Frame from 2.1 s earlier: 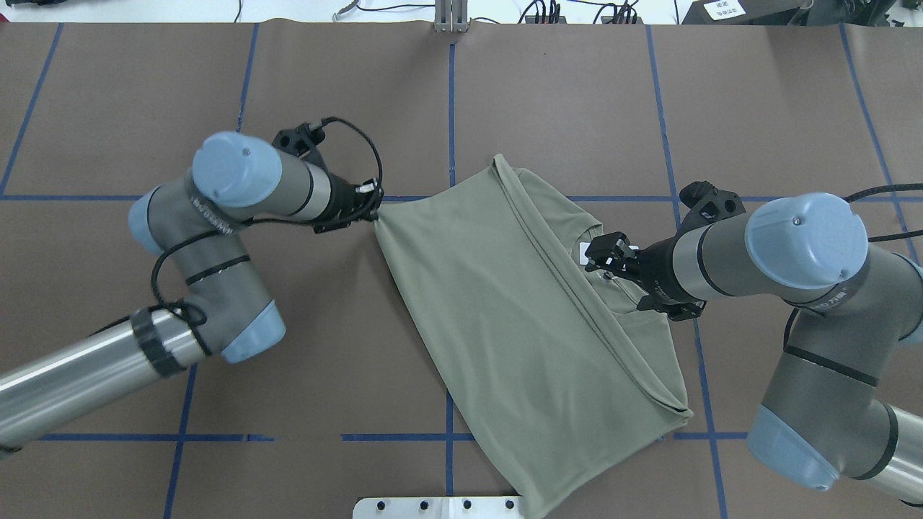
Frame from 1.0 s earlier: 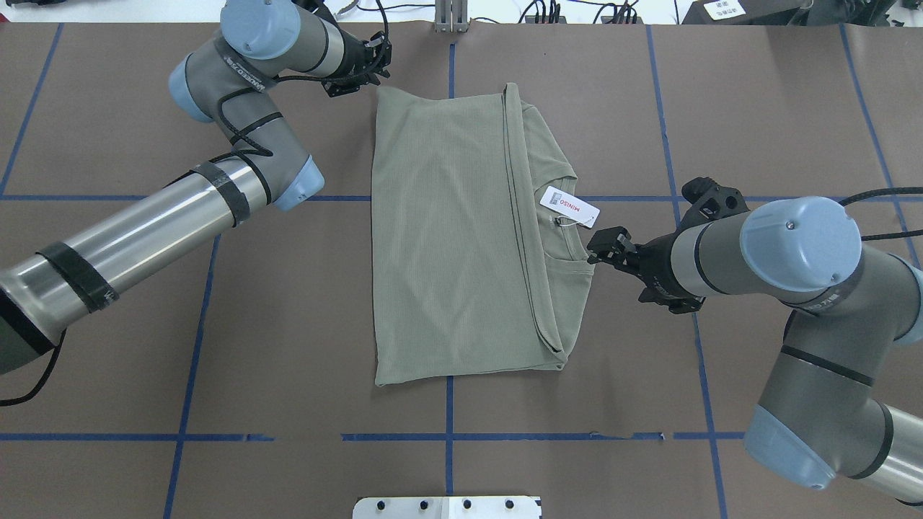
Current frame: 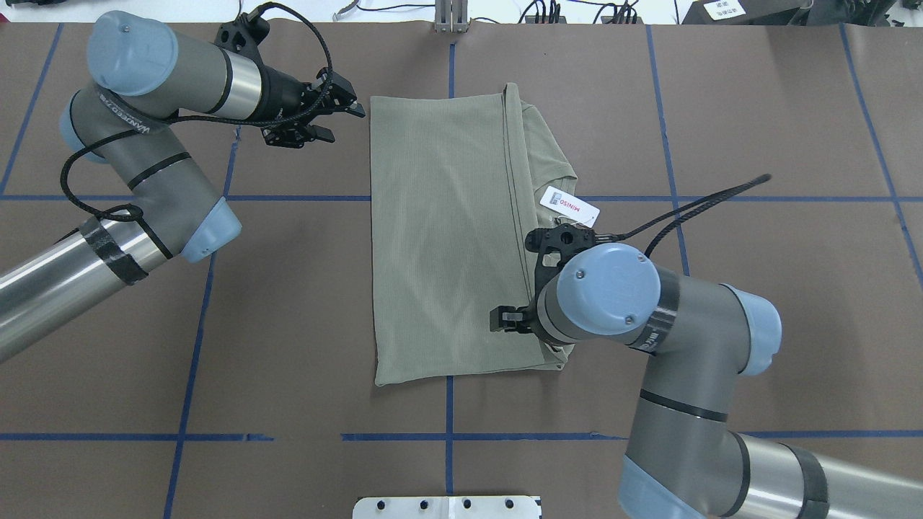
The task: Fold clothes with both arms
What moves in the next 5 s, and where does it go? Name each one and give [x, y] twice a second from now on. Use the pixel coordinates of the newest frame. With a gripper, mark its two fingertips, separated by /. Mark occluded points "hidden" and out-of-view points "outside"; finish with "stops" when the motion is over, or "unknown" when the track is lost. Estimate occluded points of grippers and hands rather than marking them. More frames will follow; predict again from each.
robot's left gripper: [335, 136]/[363, 113] [329, 141]/[357, 119] [326, 143]/[354, 121] [326, 143]/[354, 120] [326, 143]/[354, 120] [321, 148]/[349, 125] stops
robot's right gripper: [508, 337]/[565, 330] [530, 359]/[582, 339] [566, 351]/[617, 329] [630, 364]/[684, 342] [544, 335]/[598, 319] [523, 333]/[569, 320] [544, 337]/[568, 330] [568, 331]/[569, 331] [577, 358]/[579, 358] [552, 344]/[593, 348] [540, 331]/[591, 357]

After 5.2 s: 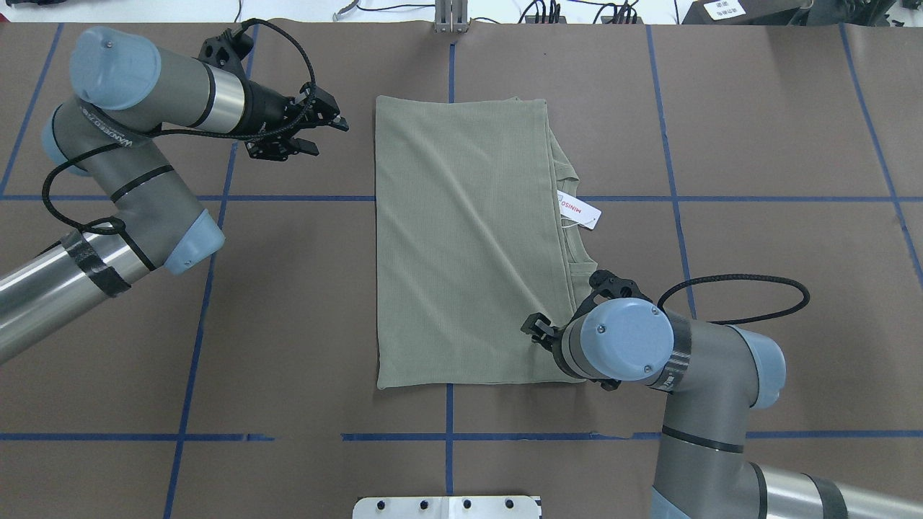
robot's left gripper: [319, 149]/[346, 127] [319, 149]/[347, 127] [319, 148]/[347, 126] [318, 148]/[346, 126] [315, 155]/[342, 131] [329, 248]/[356, 220] [364, 345]/[393, 318] [367, 393]/[397, 367] [371, 388]/[394, 368] [377, 377]/[387, 368] [384, 375]/[385, 375]
robot's right gripper: [537, 339]/[583, 370] [538, 345]/[579, 376] [542, 344]/[576, 369] [552, 344]/[567, 356] [555, 343]/[559, 346] [557, 348]/[561, 351] [555, 352]/[559, 355] [555, 352]/[558, 356] [558, 352]/[562, 355] stops

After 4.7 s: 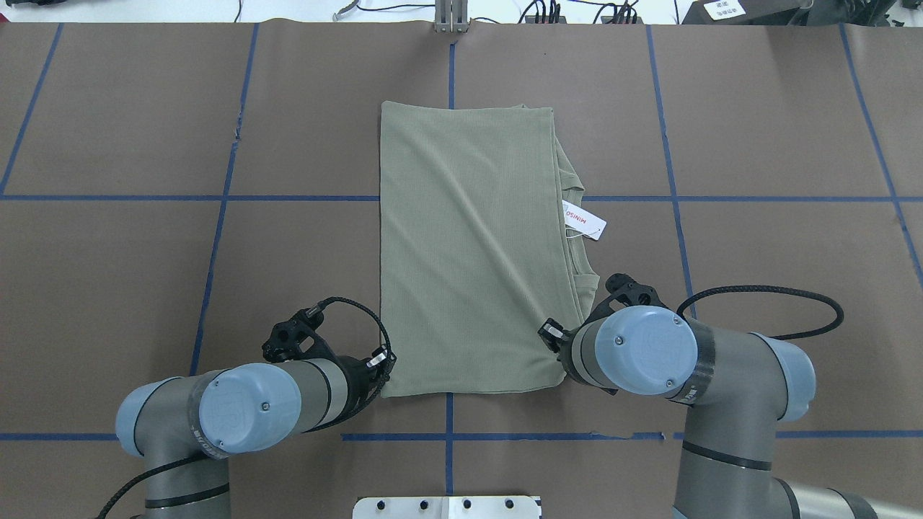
olive green shirt: [479, 251] [479, 251] [479, 251] [479, 251] [480, 252] [480, 262] [480, 312] [484, 271] [485, 257] [486, 250] [486, 245]
robot's left gripper: [383, 374]/[383, 374] [384, 375]/[385, 374] [375, 389]/[397, 370] [380, 397]/[399, 381] [391, 386]/[392, 385] [383, 398]/[385, 397] [386, 431]/[387, 429] [398, 297]/[399, 296] [399, 199]/[400, 198] [397, 171]/[398, 170] [361, 130]/[378, 120]
robot's right gripper: [562, 357]/[565, 360] [561, 358]/[565, 361] [560, 358]/[564, 361] [559, 357]/[563, 361] [556, 360]/[560, 364] [537, 397]/[541, 400] [542, 432]/[546, 436] [568, 337]/[572, 341] [568, 247]/[572, 251] [563, 202]/[569, 207] [584, 140]/[618, 155]

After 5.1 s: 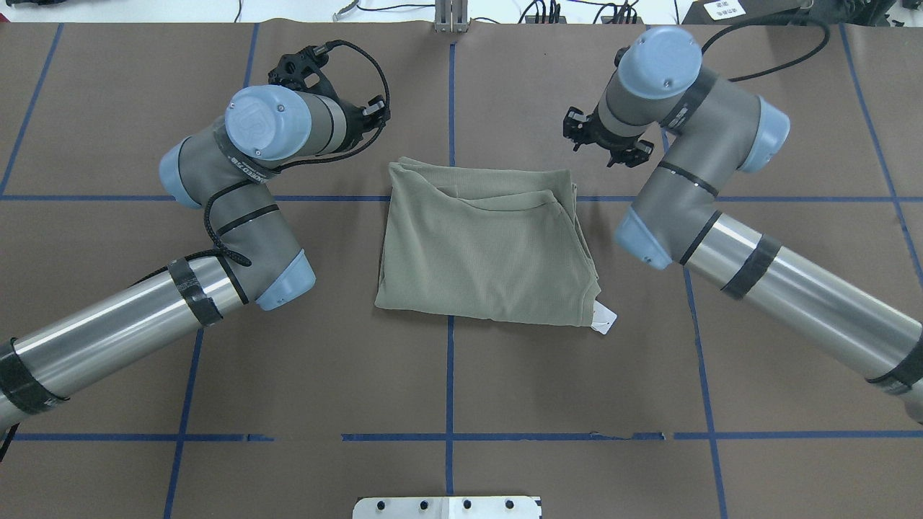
robot's left gripper: [355, 128]/[376, 116] [257, 130]/[286, 124] [55, 133]/[87, 141] outside outside outside outside outside outside outside outside
robot's right gripper: [595, 131]/[634, 147] [685, 107]/[736, 119] [818, 102]/[871, 104] [901, 136]/outside [916, 155]/outside [919, 157]/outside outside [922, 174]/outside outside stops

